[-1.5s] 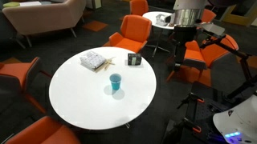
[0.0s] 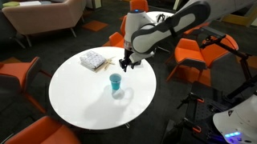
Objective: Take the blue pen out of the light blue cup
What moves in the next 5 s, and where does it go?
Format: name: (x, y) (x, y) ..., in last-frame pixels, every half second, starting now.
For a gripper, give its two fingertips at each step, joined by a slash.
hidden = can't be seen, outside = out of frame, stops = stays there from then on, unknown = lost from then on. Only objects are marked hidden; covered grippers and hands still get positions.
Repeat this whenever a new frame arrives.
blue pen: (116, 81) (116, 81) (116, 81) (116, 81) (116, 81) (116, 81) (115, 80) (109, 74) (108, 71) (112, 64) (125, 67)
light blue cup: (116, 82) (116, 82) (116, 82) (116, 82) (116, 82) (116, 82) (115, 81) (111, 80) stops
gripper: (132, 68)/(125, 71) (122, 71)/(118, 72) (119, 75)/(115, 76) (117, 78)/(115, 79) (118, 80)/(113, 82) (119, 82)/(115, 83) (115, 80)/(115, 80) (110, 74)/(110, 74) (106, 71)/(105, 71) (111, 63)/(111, 63) (125, 66)/(125, 66)

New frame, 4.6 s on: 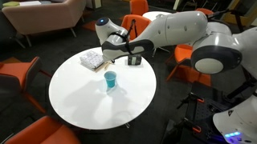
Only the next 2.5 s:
blue pen: (113, 62) (127, 68) hidden hidden hidden (147, 80)
gripper: (113, 62)/(113, 62) (128, 68)/(128, 68) (146, 79)/(146, 80) (156, 75)/(156, 75) (151, 73)/(150, 73) (150, 71)/(143, 72)

